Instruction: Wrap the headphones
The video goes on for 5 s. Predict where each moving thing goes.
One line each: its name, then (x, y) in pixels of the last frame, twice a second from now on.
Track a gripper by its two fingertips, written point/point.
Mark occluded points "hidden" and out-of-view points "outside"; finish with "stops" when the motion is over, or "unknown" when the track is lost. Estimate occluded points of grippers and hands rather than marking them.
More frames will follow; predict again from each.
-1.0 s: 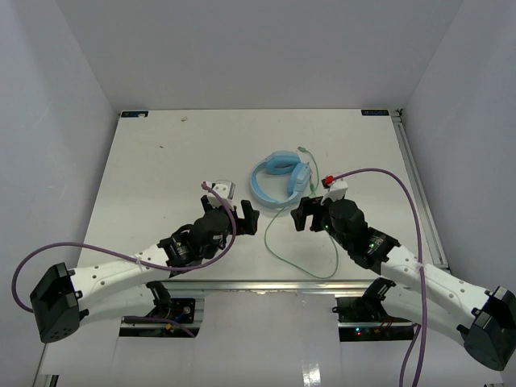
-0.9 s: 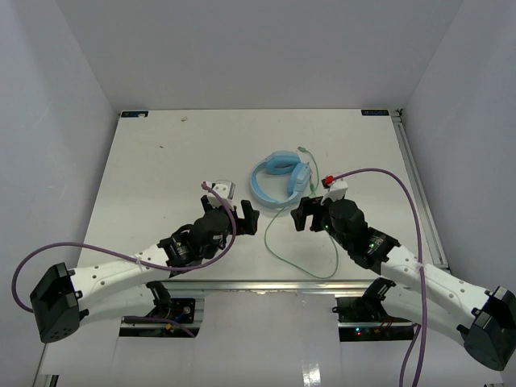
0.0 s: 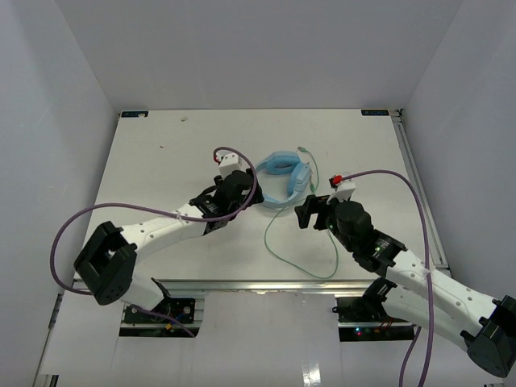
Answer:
light blue headphones: (281, 179) (281, 179) (282, 179) (286, 184) (265, 181) (259, 191) (261, 191) (266, 196) (261, 205) (263, 195) (268, 182)
green headphone cable: (302, 225) (302, 225) (302, 225) (302, 232) (300, 239) (299, 241) (300, 242) (301, 243) (301, 245) (301, 242) (302, 238)
robot's left gripper: (241, 193)/(261, 189) (249, 191)/(266, 187) (247, 193)/(263, 190) (253, 190)/(256, 189) (229, 180)/(232, 179) (223, 183)/(226, 183) (226, 184)/(229, 184) (231, 187)/(234, 187) (229, 196)/(232, 196) (224, 183)/(228, 183) (229, 186)/(232, 185)
robot's right gripper: (296, 208)/(320, 204) (296, 208)/(319, 203) (296, 209)/(320, 204) (296, 208)/(320, 204) (297, 208)/(320, 203) (295, 210)/(319, 204) (285, 204)/(308, 189) (278, 213)/(294, 184) (265, 225)/(267, 191) (265, 233)/(277, 206) (253, 228)/(261, 204)

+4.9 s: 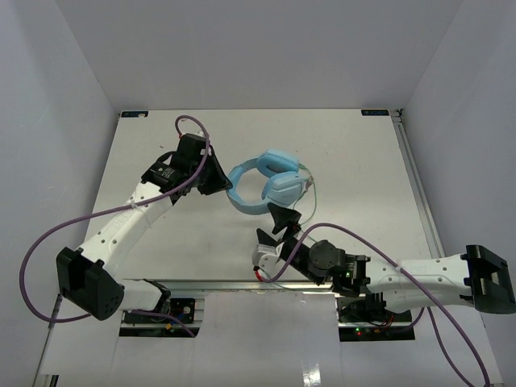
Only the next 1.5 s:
robot's right gripper: (257, 228)/(267, 204) (244, 224)/(246, 202) (245, 228)/(243, 207) (245, 217)/(244, 206)

